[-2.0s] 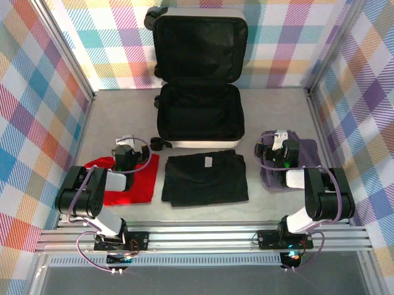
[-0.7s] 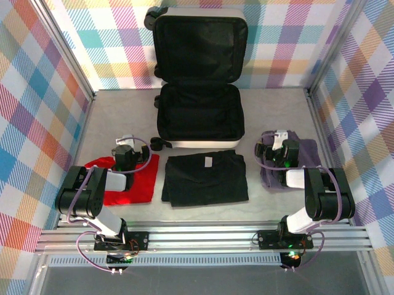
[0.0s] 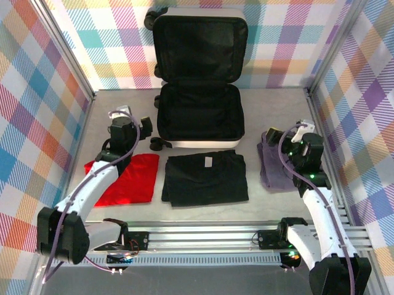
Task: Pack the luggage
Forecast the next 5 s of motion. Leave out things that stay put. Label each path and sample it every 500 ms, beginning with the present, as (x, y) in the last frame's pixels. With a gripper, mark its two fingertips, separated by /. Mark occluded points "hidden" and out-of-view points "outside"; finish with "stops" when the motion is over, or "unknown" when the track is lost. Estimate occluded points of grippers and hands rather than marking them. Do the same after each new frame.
black folded garment: (206, 178) (206, 178) (206, 178) (206, 178) (205, 178) (207, 176) (211, 170) (212, 155) (210, 128) (207, 100) (203, 114)
robot's left gripper: (121, 125)/(143, 119) (149, 169)/(166, 162) (161, 188)/(180, 184) (163, 189)/(182, 186) (164, 189)/(179, 186) (168, 188)/(175, 186) (190, 173)/(192, 172) (189, 151)/(190, 150) (185, 118)/(186, 118) (185, 89)/(186, 89) (183, 110)/(184, 110)
robot's right gripper: (272, 130)/(293, 135) (243, 167)/(261, 173) (238, 177)/(254, 182) (236, 178)/(251, 183) (236, 178)/(248, 182) (232, 178)/(237, 179) (233, 173)/(234, 173) (232, 151)/(232, 151) (228, 119)/(229, 119) (225, 82)/(225, 82) (224, 117)/(224, 117)

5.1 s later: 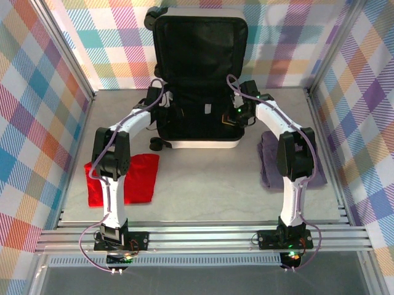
red folded garment: (121, 180) (121, 180) (121, 180) (121, 180) (121, 180) (121, 180) (121, 180) (121, 180) (124, 180) (155, 178) (187, 175)
robot's left gripper: (181, 115)/(182, 115) (176, 115)/(182, 113) (169, 104)/(180, 100) (170, 95)/(181, 90) (187, 115)/(198, 111) (182, 118)/(194, 114) (167, 107)/(182, 104) (136, 162)/(152, 159) (147, 178)/(162, 176) (169, 179)/(183, 178) (217, 176)/(230, 176)
robot's right gripper: (224, 122)/(224, 122) (222, 122)/(227, 124) (222, 113)/(235, 117) (219, 110)/(230, 113) (208, 117)/(218, 119) (210, 116)/(220, 119) (209, 114)/(221, 116) (212, 100)/(226, 102) (216, 131)/(230, 134) (222, 138)/(237, 140) (230, 148)/(245, 151)

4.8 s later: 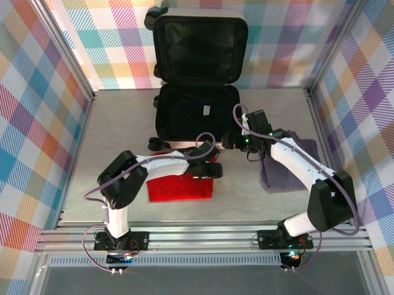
red folded garment: (182, 176) (193, 174) (193, 174) (193, 174) (193, 174) (191, 174) (193, 174) (194, 172) (195, 156) (202, 119) (200, 115)
robot's left gripper: (205, 176)/(219, 175) (208, 175)/(222, 174) (164, 175)/(179, 171) (158, 180)/(173, 176) (162, 178)/(177, 173) (168, 177)/(181, 172) (185, 174)/(188, 173) (185, 172)/(186, 171) (184, 150)/(186, 149) (189, 112)/(191, 112) (185, 113)/(187, 112)
robot's right gripper: (225, 143)/(240, 145) (232, 160)/(247, 164) (222, 171)/(236, 174) (217, 172)/(230, 175) (211, 171)/(225, 174) (201, 170)/(214, 172) (199, 173)/(206, 174) (204, 171)/(204, 171) (205, 152)/(206, 152) (210, 108)/(210, 109) (216, 111)/(216, 112)

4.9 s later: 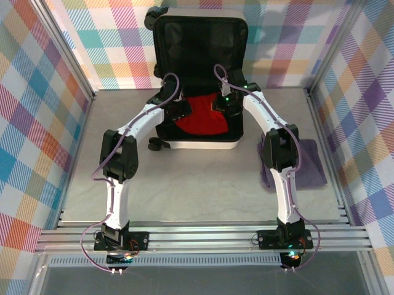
purple folded garment: (291, 162) (291, 162) (291, 162) (291, 162) (291, 162) (291, 162) (291, 162) (291, 162) (291, 162) (291, 162) (280, 166)
robot's left gripper: (188, 112)/(189, 111) (181, 115)/(184, 114) (175, 116)/(186, 112) (177, 104)/(188, 100) (185, 114)/(195, 110) (183, 117)/(193, 113) (183, 118)/(192, 113) (183, 109)/(193, 104) (173, 113)/(183, 108) (165, 125)/(176, 120) (165, 134)/(177, 131)
robot's right gripper: (213, 109)/(214, 109) (216, 115)/(217, 115) (213, 111)/(221, 113) (214, 100)/(222, 102) (208, 110)/(213, 111) (209, 116)/(214, 118) (208, 116)/(214, 118) (214, 101)/(222, 102) (252, 130)/(268, 135) (256, 155)/(272, 163) (244, 166)/(260, 173)

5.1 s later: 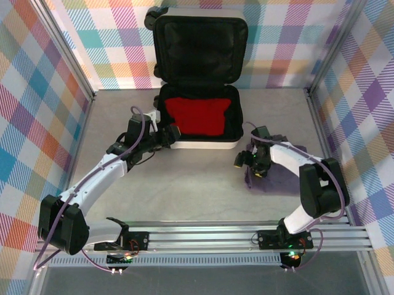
purple folded garment: (278, 167) (231, 184) (228, 184) (227, 184) (225, 184) (220, 183) (217, 182) (216, 180) (215, 178) (208, 142) (201, 106)
robot's left gripper: (167, 135)/(178, 132) (165, 140)/(177, 137) (172, 153)/(184, 150) (193, 170)/(204, 169) (197, 173)/(208, 171) (188, 174)/(200, 173) (190, 180)/(201, 179) (201, 181)/(205, 181) (204, 175)/(206, 175) (200, 147)/(202, 147) (188, 102)/(190, 101)
robot's right gripper: (237, 167)/(253, 174) (191, 183)/(207, 186) (210, 183)/(229, 187) (241, 186)/(262, 194) (236, 187)/(256, 194) (225, 187)/(245, 191) (225, 187)/(243, 191) (228, 188)/(240, 190) (223, 180)/(228, 181) (218, 151)/(223, 152) (209, 105)/(213, 105)

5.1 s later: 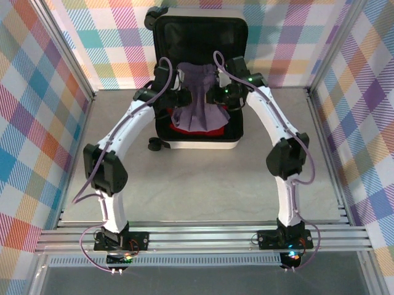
purple folded garment: (199, 99) (199, 107) (199, 111) stops
robot's left gripper: (187, 98)/(189, 98) (184, 106)/(185, 105) (182, 113)/(184, 113) (173, 110)/(182, 107) (171, 91)/(182, 87) (187, 97)/(197, 93) (184, 109)/(194, 106) (183, 111)/(193, 107) (180, 112)/(190, 108) (180, 120)/(190, 116) (180, 122)/(190, 118)
robot's right gripper: (207, 101)/(211, 102) (210, 108)/(213, 109) (210, 115)/(215, 116) (207, 110)/(219, 114) (217, 92)/(231, 96) (201, 99)/(214, 102) (202, 107)/(213, 111) (205, 107)/(215, 112) (208, 107)/(219, 111) (207, 117)/(218, 120) (210, 114)/(222, 117)

